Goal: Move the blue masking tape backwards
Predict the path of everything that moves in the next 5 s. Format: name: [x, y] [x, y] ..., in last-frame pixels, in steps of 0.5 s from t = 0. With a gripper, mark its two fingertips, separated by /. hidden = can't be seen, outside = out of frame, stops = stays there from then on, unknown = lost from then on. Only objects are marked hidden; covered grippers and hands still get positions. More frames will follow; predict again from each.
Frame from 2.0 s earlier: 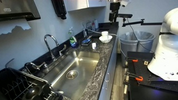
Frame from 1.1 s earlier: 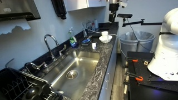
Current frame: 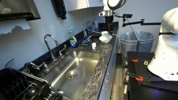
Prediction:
gripper: [108, 31]/[111, 34] [108, 32]/[111, 35] [104, 34]/[107, 37] [101, 37]/[104, 40] [99, 38]/[102, 40] [99, 39]/[103, 41] [97, 39]/[100, 42] [95, 40]/[97, 43] [93, 41]/[96, 44] [93, 44]/[96, 46] [94, 44]/[97, 47]

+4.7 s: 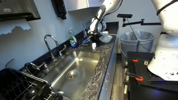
blue masking tape: [95, 44] [96, 42] [96, 40] [97, 37] [98, 34] [96, 33] [95, 34] [92, 35] [90, 37] [88, 39] [88, 40]
gripper: [93, 44]/[97, 47] [94, 44]/[96, 46] [95, 42]/[97, 44] [97, 35]/[99, 37] [97, 33]/[97, 35] [97, 33]/[97, 35] [96, 34]/[95, 36] [92, 34]/[92, 36] [90, 36]/[89, 38] [89, 37]/[88, 39] [88, 38]/[87, 40]

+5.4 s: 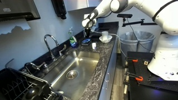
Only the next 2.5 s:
gripper: [88, 38]/[87, 40] [88, 38]/[87, 40] [88, 36]/[86, 38] [89, 33]/[87, 35] [91, 31]/[89, 34] [92, 32]/[91, 35]

